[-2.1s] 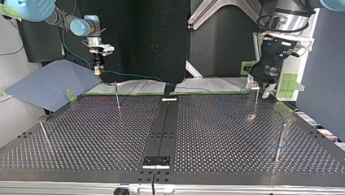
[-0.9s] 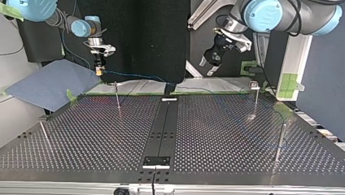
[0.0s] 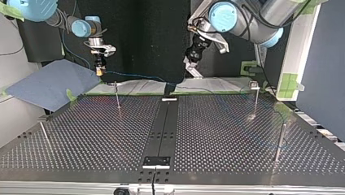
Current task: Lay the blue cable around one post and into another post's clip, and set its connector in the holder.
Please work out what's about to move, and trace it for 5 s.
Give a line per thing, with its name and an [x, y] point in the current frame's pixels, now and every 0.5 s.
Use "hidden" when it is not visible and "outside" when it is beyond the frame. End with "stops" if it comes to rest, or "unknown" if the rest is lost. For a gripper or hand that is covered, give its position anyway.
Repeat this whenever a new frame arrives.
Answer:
robot's left gripper: [188, 66] [176, 64] [164, 71] [164, 72] [159, 72] [159, 68] [158, 68] [158, 64] [159, 62] [158, 67] [154, 70]

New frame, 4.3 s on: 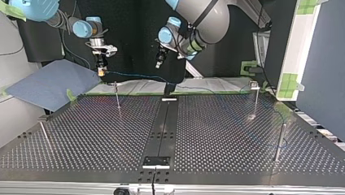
robot's left gripper: [158, 65] [158, 69] [152, 71] [152, 76] [155, 78] [155, 80] [154, 80] [155, 80] [154, 80] [157, 80] [159, 81]

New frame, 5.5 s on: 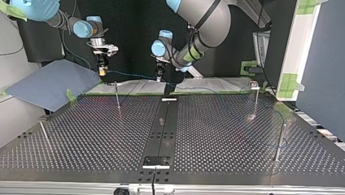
blue cable: [221, 100] [221, 100] [221, 100] [218, 101] [211, 102] [205, 103] [202, 104] [199, 104] [199, 104] [200, 105] [203, 105]
robot's left gripper: [158, 81] [157, 80] [157, 80] [151, 78] [143, 75] [136, 74] [132, 72] [127, 71] [126, 72] [126, 73] [127, 76]
robot's right gripper: [104, 72] [104, 72] [104, 72] [103, 72] [98, 71] [93, 71] [88, 71] [86, 71] [84, 72] [81, 74] [82, 77]

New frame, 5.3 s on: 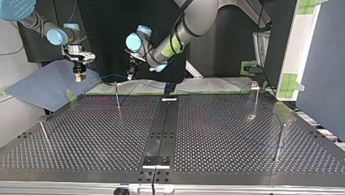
robot's left gripper: [129, 79] [132, 80] [133, 82] [132, 82] [133, 84] [133, 84] [132, 84] [133, 83] [133, 84] [134, 86] [135, 87]
robot's right gripper: [81, 78] [79, 79] [79, 81] [81, 82] [81, 83] stops

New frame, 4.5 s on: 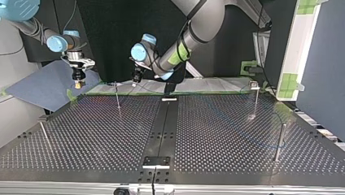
robot's left gripper: [134, 86] [135, 87] [135, 86] [133, 84] [125, 78] [120, 76] [121, 75] [125, 75] stops

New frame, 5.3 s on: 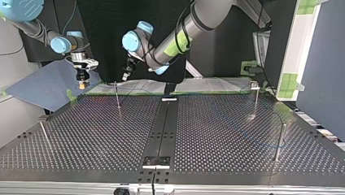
robot's left gripper: [126, 77] [134, 82] [139, 81] [144, 81] [150, 84] [158, 85] [171, 80] [180, 74] [184, 64] [190, 52] [197, 40]
robot's right gripper: [84, 85] [85, 85] [85, 85] [86, 85] [87, 86] [87, 86] [87, 86] [87, 86] [87, 86] [84, 89] [78, 96]

